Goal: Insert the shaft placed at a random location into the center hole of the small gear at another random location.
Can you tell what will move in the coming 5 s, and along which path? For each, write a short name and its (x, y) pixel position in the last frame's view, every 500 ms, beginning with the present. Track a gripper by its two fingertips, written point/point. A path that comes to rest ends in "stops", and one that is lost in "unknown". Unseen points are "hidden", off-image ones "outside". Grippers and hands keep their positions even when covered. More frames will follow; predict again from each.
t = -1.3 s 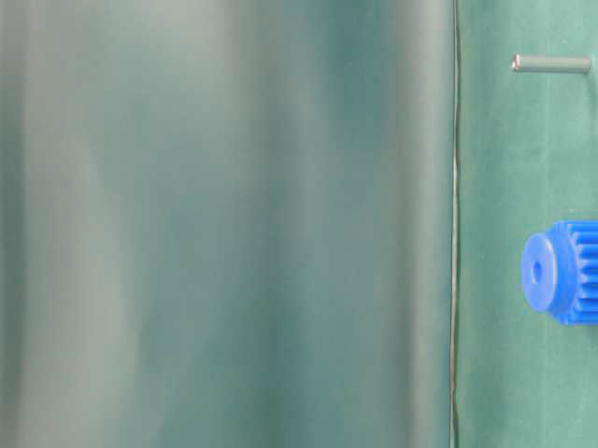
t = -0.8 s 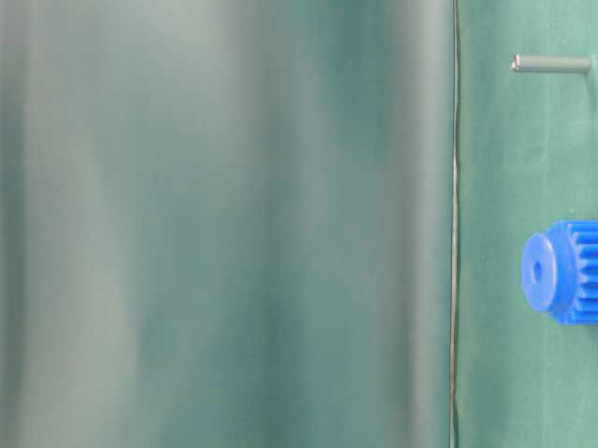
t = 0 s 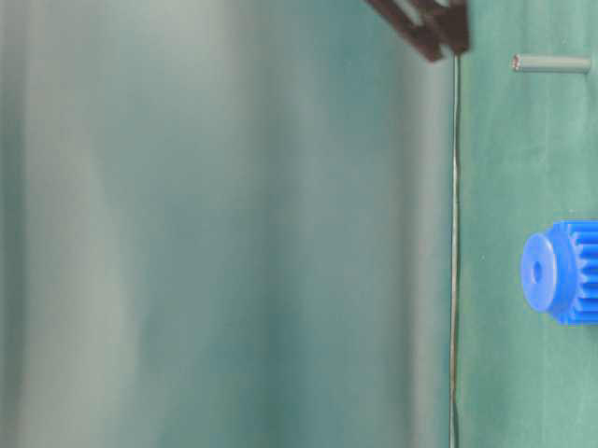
silver metal shaft: (552, 63) (552, 63) (552, 64) (536, 67) (469, 74) (460, 146) (469, 235) (473, 272) (497, 273) (496, 273) (468, 268)
black robot gripper: (462, 50)/(435, 58) (497, 63)/(474, 66) (523, 74)/(507, 73) (505, 76)/(498, 76) (438, 83)/(432, 83) (428, 157)/(423, 155) (434, 247)/(430, 244) (438, 283)/(433, 279) (462, 286)/(457, 282) (462, 286)/(456, 283) (433, 280)/(427, 276)

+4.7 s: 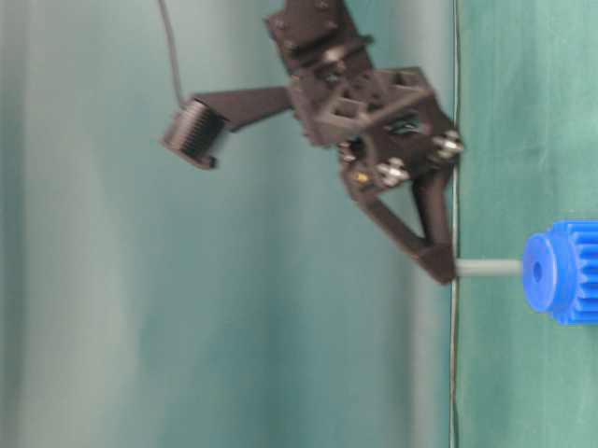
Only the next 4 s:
silver metal shaft: (482, 268) (460, 268) (511, 273) (487, 276) (487, 276) (528, 273) (558, 272) (564, 272) (564, 272)
black robot gripper: (447, 280)/(441, 276) (425, 280)/(420, 276) (477, 287)/(472, 284) (454, 290)/(448, 286) (454, 290)/(449, 286) (495, 287)/(489, 283) (525, 287)/(519, 283) (514, 293)/(503, 282) (490, 301)/(473, 282)

